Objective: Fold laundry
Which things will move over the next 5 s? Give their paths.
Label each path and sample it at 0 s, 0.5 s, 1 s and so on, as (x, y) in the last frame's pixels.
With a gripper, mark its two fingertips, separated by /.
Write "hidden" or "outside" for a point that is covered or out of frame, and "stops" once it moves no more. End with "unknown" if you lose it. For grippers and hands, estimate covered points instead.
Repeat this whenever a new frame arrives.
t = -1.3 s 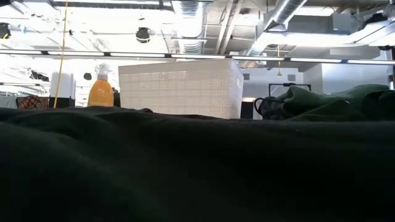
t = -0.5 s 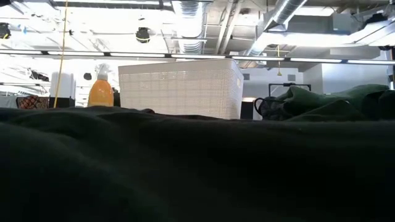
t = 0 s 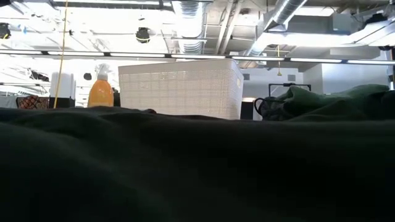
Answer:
black t-shirt: (197, 165) (188, 131) (179, 97) (176, 75) (228, 126) (202, 168) (205, 164) (199, 161) (196, 162) stops

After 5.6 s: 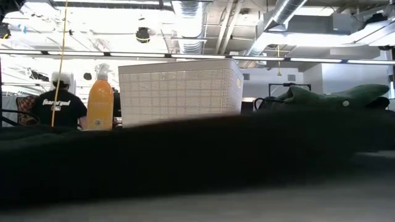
black t-shirt: (188, 155) (191, 79) (201, 81) (185, 109) (194, 140) (195, 161) (194, 165) (194, 166) (194, 169) (191, 151) (184, 91)

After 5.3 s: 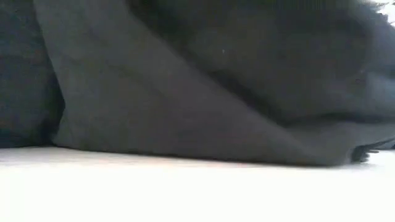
black t-shirt: (191, 80) (136, 93) (123, 97) (115, 100) (113, 101) (122, 98) (147, 88) (172, 79) (205, 75) (236, 74) (231, 77)
right gripper: outside (275, 48)/(325, 46) (296, 76)/(342, 71) (295, 104)/(318, 108) (286, 125)/(294, 133) (283, 133)/(290, 139) outside outside outside outside outside

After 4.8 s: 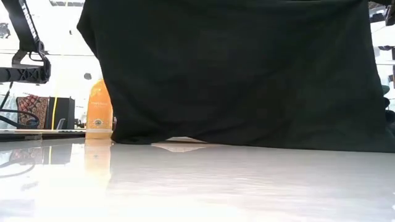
black t-shirt: (239, 73) (215, 84) (206, 144) (197, 90) (197, 108) (197, 167) (197, 174) (197, 174) (197, 175) (196, 166) (194, 151)
left gripper: outside outside outside outside outside outside (16, 83)/(47, 73) (47, 101)/(73, 94) (93, 128)/(112, 124) (119, 138)/(131, 137) (121, 132)/(125, 132)
right gripper: outside outside outside outside outside outside (360, 18)/(363, 38) (331, 57)/(334, 72) (287, 116)/(292, 123) (259, 134)/(263, 137) (240, 114)/(243, 117)

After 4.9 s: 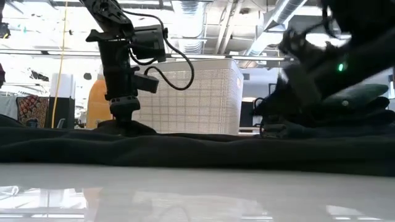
black t-shirt: (194, 151) (194, 151) (194, 152) (191, 157) (191, 157) (190, 157) (188, 157) (188, 157) (186, 155) stops
left gripper: (122, 131)/(127, 131) (118, 133)/(122, 133) (91, 140)/(95, 140) (82, 141)/(86, 141) (73, 142)/(77, 142) (68, 141)/(72, 141) (63, 139)/(68, 139) (60, 136)/(64, 136) (66, 97)/(70, 97) (86, 78)/(90, 77) (72, 68)/(91, 71)
right gripper: (251, 113)/(254, 115) (209, 117)/(213, 121) (231, 140)/(236, 144) (297, 105)/(307, 107) (168, 70)/(172, 73) (28, 129)/(33, 133) (72, 119)/(77, 123) (241, 76)/(244, 79) (288, 115)/(291, 120) (263, 121)/(267, 125) (264, 120)/(267, 124)

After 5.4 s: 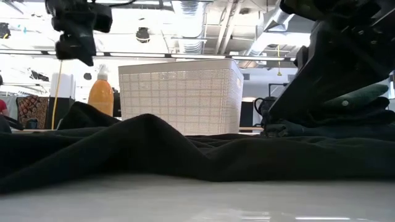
black t-shirt: (186, 155) (186, 155) (189, 153) (193, 154) (194, 154) (194, 154) (194, 154) (194, 155) (194, 151) (194, 146) (194, 142)
left gripper: (60, 60)/(92, 66) (55, 127)/(78, 123) (66, 141)/(76, 139) (51, 137)/(57, 136) (88, 110)/(93, 109) (120, 75)/(145, 49) (201, 113)/(204, 109) (194, 146)/(202, 145) (175, 136)/(182, 135) (156, 126)/(163, 124) (137, 115)/(143, 114)
right gripper: (264, 120)/(268, 123) (261, 122)/(265, 125) (296, 137)/(303, 141) (315, 160)/(322, 163) outside outside outside outside outside outside (364, 42)/(381, 49)

